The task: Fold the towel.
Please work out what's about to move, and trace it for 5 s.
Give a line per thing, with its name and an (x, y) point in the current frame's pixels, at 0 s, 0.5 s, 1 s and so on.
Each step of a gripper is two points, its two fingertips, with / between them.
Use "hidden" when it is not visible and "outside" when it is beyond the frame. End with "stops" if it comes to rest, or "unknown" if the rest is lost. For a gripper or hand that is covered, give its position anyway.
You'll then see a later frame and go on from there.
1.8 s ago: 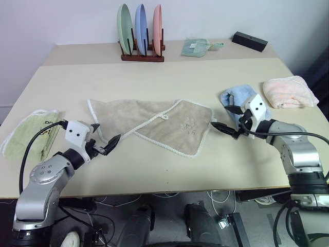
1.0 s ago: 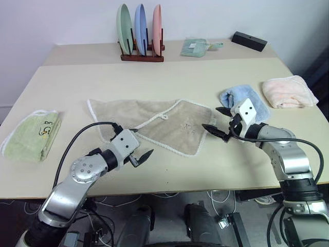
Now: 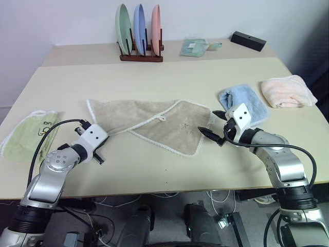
beige towel with white trim: (152, 122) (150, 122) (147, 125) (144, 119) (141, 112) (143, 117) (145, 123) stops
left gripper: (106, 134)/(109, 136) (98, 130)/(101, 131) (89, 138)/(92, 139) (78, 129)/(82, 131) (66, 115)/(71, 118) (59, 118)/(65, 121) (74, 112)/(79, 114) (77, 107)/(90, 115) (90, 100)/(107, 113) (126, 109)/(142, 127) (149, 123)/(163, 144)
right gripper: (212, 112)/(197, 127) (211, 98)/(197, 114) (204, 103)/(197, 110) (206, 102)/(201, 107) (211, 98)/(207, 103) (214, 102)/(211, 107) (210, 108)/(206, 112) (207, 107)/(203, 110) (220, 104)/(210, 112) (216, 122)/(208, 129) (204, 132)/(203, 134)

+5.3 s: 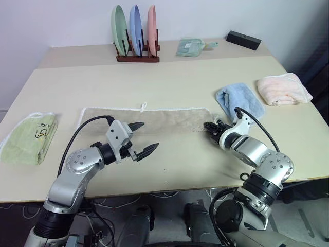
beige towel with white trim: (146, 121) (181, 121) (166, 125) (166, 125) (172, 125) (178, 128) (178, 128) (176, 127) (168, 124) (159, 124) (157, 125)
left gripper: (144, 123)/(159, 143) (143, 124)/(158, 143) (146, 120)/(161, 139) (147, 122)/(163, 140) (148, 122)/(163, 141) (151, 123)/(166, 142) (154, 124)/(169, 143) (157, 125)/(172, 144) (150, 124)/(165, 142) (126, 122)/(143, 137) (118, 122)/(136, 135)
right gripper: (206, 122)/(204, 125) (243, 107)/(242, 110) (181, 122)/(180, 126) (186, 121)/(185, 125) (225, 112)/(224, 115) (245, 133)/(243, 136) (244, 129)/(242, 132) (234, 123)/(233, 126) (192, 112)/(192, 116) (160, 122)/(156, 129) (170, 113)/(166, 120)

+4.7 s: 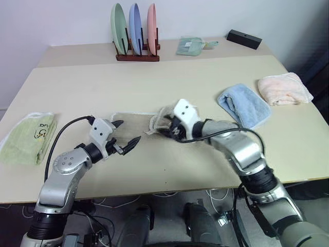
beige towel with white trim: (158, 125) (156, 125) (157, 124) (158, 124) (155, 124) (145, 123) (135, 122) (127, 122) (125, 122) (126, 123) (128, 124)
left gripper: (124, 121)/(141, 136) (114, 123)/(133, 135) (118, 122)/(130, 130) (122, 120)/(128, 125) (124, 124)/(127, 126) (132, 126)/(135, 127) (141, 128)/(143, 128) (127, 123)/(137, 129) (109, 113)/(118, 118) (106, 117)/(110, 118) (107, 122)/(112, 123)
right gripper: (163, 116)/(156, 130) (175, 111)/(173, 114) (170, 110)/(166, 122) (165, 108)/(159, 131) (165, 109)/(158, 134) (172, 110)/(163, 133) (178, 111)/(168, 132) (178, 112)/(168, 132) (157, 107)/(152, 116) (141, 116)/(140, 119) (143, 127)/(141, 130)

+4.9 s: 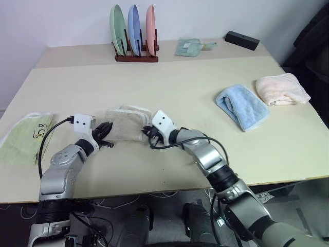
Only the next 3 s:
beige towel with white trim: (128, 125) (127, 124) (125, 123) (160, 103) (231, 73) (245, 102) (243, 101)
left gripper: (109, 122)/(113, 123) (100, 120)/(111, 124) (91, 119)/(110, 124) (93, 116)/(114, 124) (105, 114)/(125, 122) (116, 115)/(135, 123) (115, 112)/(134, 120)
right gripper: (143, 127)/(141, 130) (142, 126)/(141, 129) (141, 125)/(140, 128) (173, 101)/(172, 104) (237, 71)/(235, 75) (253, 114)/(251, 117) (270, 90)/(252, 95)

